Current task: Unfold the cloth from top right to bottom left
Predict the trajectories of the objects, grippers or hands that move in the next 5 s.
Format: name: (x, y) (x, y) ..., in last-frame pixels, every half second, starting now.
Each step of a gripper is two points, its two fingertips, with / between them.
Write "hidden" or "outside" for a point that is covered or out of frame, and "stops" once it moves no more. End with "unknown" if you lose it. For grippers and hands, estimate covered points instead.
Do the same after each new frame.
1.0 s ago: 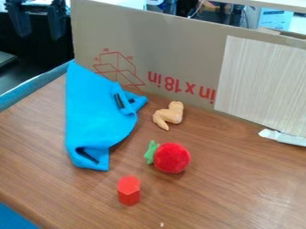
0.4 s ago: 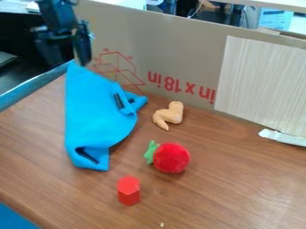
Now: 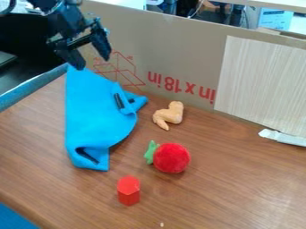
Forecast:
blue cloth: (97, 116) (97, 116) (97, 116) (97, 116) (97, 116) (98, 117) (97, 115) (95, 114) (92, 113) (87, 113) (76, 116)
black robot gripper: (81, 69)/(107, 60) (89, 85)/(115, 77) (102, 94)/(128, 85) (104, 99)/(130, 92) (109, 104)/(129, 98) (119, 107)/(124, 105) (112, 97)/(115, 95) (97, 86)/(100, 85) (65, 91)/(68, 90) (40, 94)/(43, 93) outside

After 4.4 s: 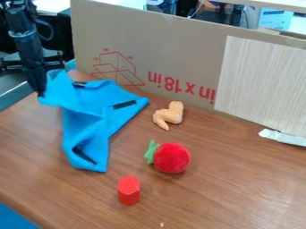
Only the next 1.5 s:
blue cloth: (89, 112) (78, 115) (67, 118) (57, 120)

